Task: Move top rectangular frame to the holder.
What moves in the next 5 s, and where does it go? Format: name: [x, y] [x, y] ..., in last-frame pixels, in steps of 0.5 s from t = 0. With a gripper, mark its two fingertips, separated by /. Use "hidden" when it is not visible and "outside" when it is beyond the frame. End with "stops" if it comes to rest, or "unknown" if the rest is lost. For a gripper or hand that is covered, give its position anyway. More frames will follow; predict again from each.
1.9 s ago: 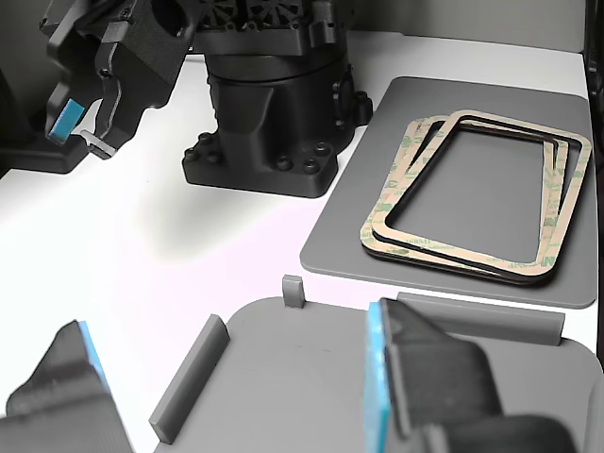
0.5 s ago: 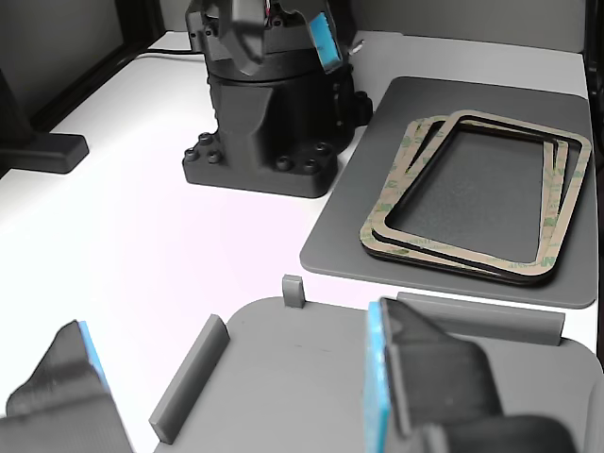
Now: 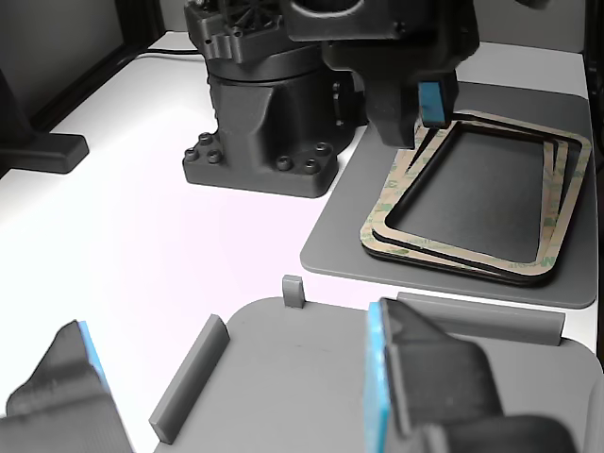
rectangular frame with tan adhesive backing: [488, 190] [488, 190] [488, 190] [488, 190] [488, 190] [488, 190] [491, 188] [493, 187] [501, 173] [518, 139] [521, 133]
left gripper: [434, 126]/[402, 147] [461, 162]/[431, 182] [488, 197]/[461, 216] [509, 227]/[483, 246] [505, 237]/[480, 257] [501, 246]/[477, 266] [497, 250]/[478, 266] [492, 254]/[479, 265] [476, 238]/[465, 246] [442, 191]/[429, 199] [395, 171]/[384, 178]

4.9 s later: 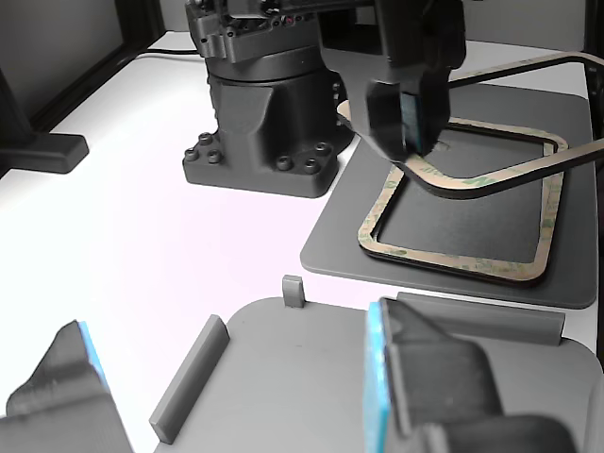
rectangular frame with tan adhesive backing: [531, 112] [478, 218] [425, 324] [392, 390] [387, 397] [384, 402] [385, 405] [386, 409] [387, 415] stops
left gripper: [414, 154]/[400, 160] [320, 241]/[318, 248] [226, 329]/[236, 336] [168, 384]/[186, 391] [166, 391]/[185, 398] [165, 395]/[184, 403] [166, 397]/[185, 405] [149, 385]/[173, 396] [58, 316]/[107, 339] [16, 250]/[77, 279] [47, 192]/[99, 212]

